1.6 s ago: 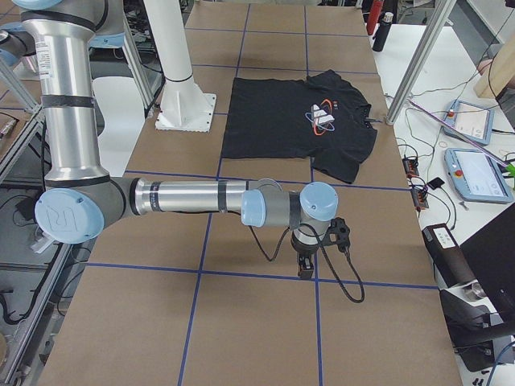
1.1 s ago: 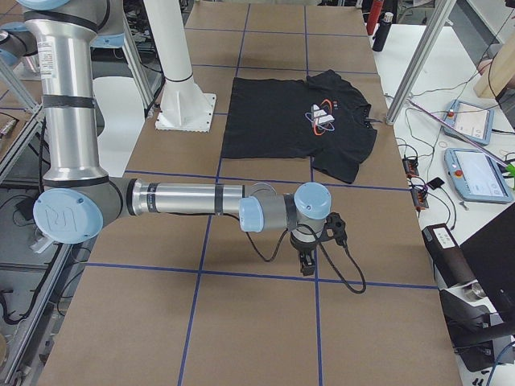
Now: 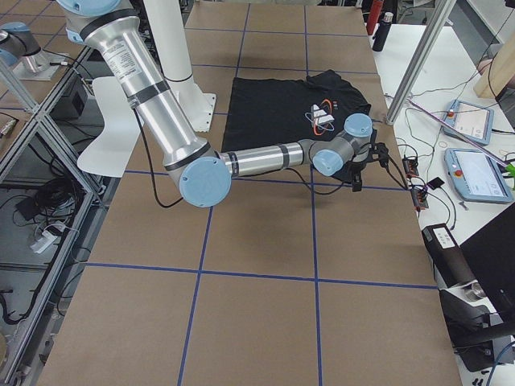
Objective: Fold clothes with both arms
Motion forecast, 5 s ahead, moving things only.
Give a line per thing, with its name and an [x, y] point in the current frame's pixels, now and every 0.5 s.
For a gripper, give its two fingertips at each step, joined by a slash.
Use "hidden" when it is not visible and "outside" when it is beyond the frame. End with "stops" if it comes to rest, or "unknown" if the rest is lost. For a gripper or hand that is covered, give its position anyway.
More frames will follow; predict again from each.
robot's left gripper: outside outside outside outside outside outside outside outside outside outside [317, 5]/[313, 9]
robot's right gripper: [353, 169]/[356, 186] [357, 165]/[360, 180] [355, 170]/[357, 183] [352, 175]/[354, 186] [351, 177]/[353, 186] [352, 181]/[352, 182] [353, 171]/[353, 171] [347, 138]/[347, 138] [341, 125]/[341, 125] [341, 125]/[341, 125] [339, 114]/[338, 122]

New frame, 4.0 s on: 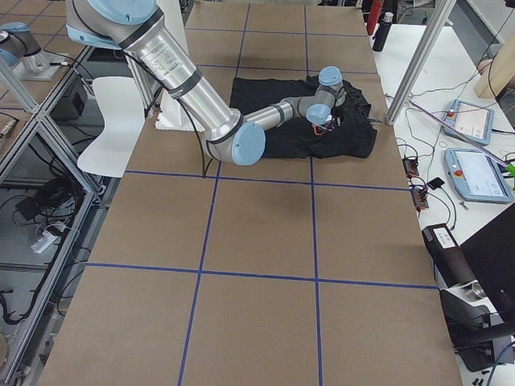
robot's left gripper: outside outside [317, 6]/[313, 9] [329, 35]/[325, 40] [333, 52]/[332, 57] [330, 64]/[330, 67] [329, 68]/[328, 71] [328, 69]/[328, 72] [331, 68]/[331, 68] [333, 69]/[333, 69] [336, 86]/[336, 86]
robot's right gripper: [341, 125]/[341, 125] [341, 125]/[341, 125] [338, 114]/[338, 122] [322, 109]/[320, 126] [311, 119]/[309, 137] [311, 122]/[309, 140] stops

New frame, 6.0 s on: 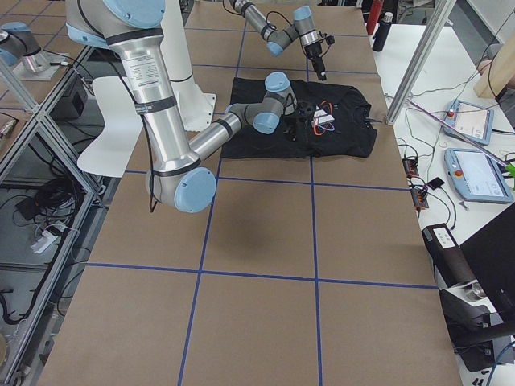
robot's left gripper: [320, 78]/[323, 79] [315, 75]/[317, 75] [312, 76]/[315, 75] [312, 76]/[315, 76] [312, 76]/[316, 76] [312, 77]/[316, 77] [311, 77]/[316, 76] [289, 73]/[295, 71] [265, 71]/[272, 73] [247, 70]/[253, 73] [233, 72]/[239, 76]
robot's right gripper: [299, 123]/[292, 140] [261, 128]/[251, 143] [240, 136]/[228, 149] [230, 147]/[220, 157] [227, 150]/[217, 159] [225, 153]/[219, 159] [221, 151]/[221, 151] [216, 145]/[216, 145] stops

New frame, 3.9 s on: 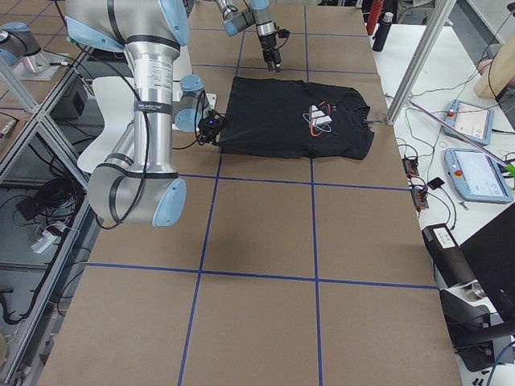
black printed T-shirt: [295, 119] [296, 119] [296, 119] [296, 119] [296, 119] [296, 119] [296, 119] [294, 119] [289, 117] stops
robot's left gripper: [270, 71]/[277, 72] [252, 72]/[258, 75] [236, 70]/[242, 75] [231, 74]/[237, 79] [232, 75]/[236, 79] [232, 75]/[236, 79] [233, 76]/[235, 79] [235, 76]/[235, 76] [229, 66]/[229, 66] [222, 59]/[222, 59] [235, 53]/[235, 53]
robot's right gripper: [214, 145]/[214, 145] [217, 145]/[216, 145] [218, 145]/[218, 145] [218, 144]/[218, 144] [218, 143]/[218, 143] [218, 143]/[218, 143] [218, 143]/[218, 143] [218, 142]/[218, 142] [212, 137]/[212, 137] [205, 132]/[205, 132] [231, 124]/[231, 125]

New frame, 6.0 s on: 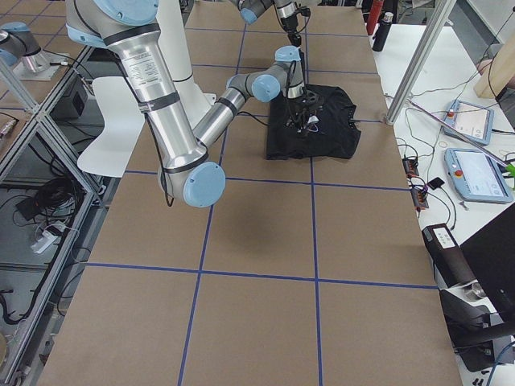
robot's left gripper: [298, 53]/[298, 53] [313, 59]/[313, 59] [323, 66]/[323, 66] [327, 70]/[327, 70] [329, 71]/[329, 71] [329, 71]/[330, 72] [332, 68]/[335, 69] [332, 64]/[335, 65] stops
robot's right gripper: [301, 135]/[301, 135] [329, 139]/[329, 140] [340, 144]/[340, 144] [342, 153]/[342, 153] [344, 151]/[344, 152] [348, 150]/[347, 150] [354, 137]/[350, 142] [328, 125]/[314, 140] [298, 139]/[284, 152] [288, 145]/[276, 157] [283, 150]/[279, 154]

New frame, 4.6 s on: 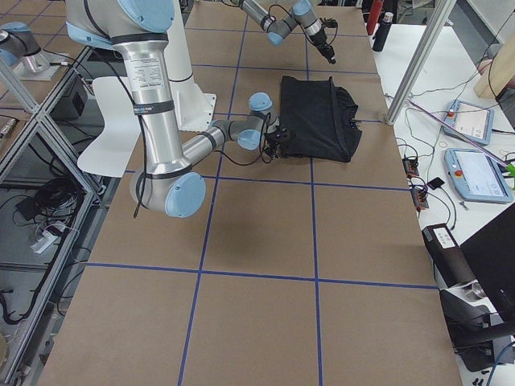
black printed T-shirt: [318, 121] [318, 121] [318, 121] [308, 123] [293, 126] [275, 130] [267, 131] stops
robot's left gripper: [331, 62]/[333, 63] [330, 62]/[333, 63] [330, 62]/[333, 63] [330, 62]/[333, 62] [329, 59]/[332, 59] [324, 59]/[327, 59] [313, 64]/[316, 64] [294, 71]/[298, 71] [279, 78]/[283, 81] stops
robot's right gripper: [287, 146]/[276, 157] [282, 151]/[280, 153] [280, 148]/[280, 148] [268, 144]/[268, 144] [228, 134]/[228, 134] [195, 127]/[191, 131] [218, 120]/[205, 133] [263, 116]/[250, 131] [282, 121]/[270, 137] [287, 123]/[275, 140] [287, 124]/[275, 140]

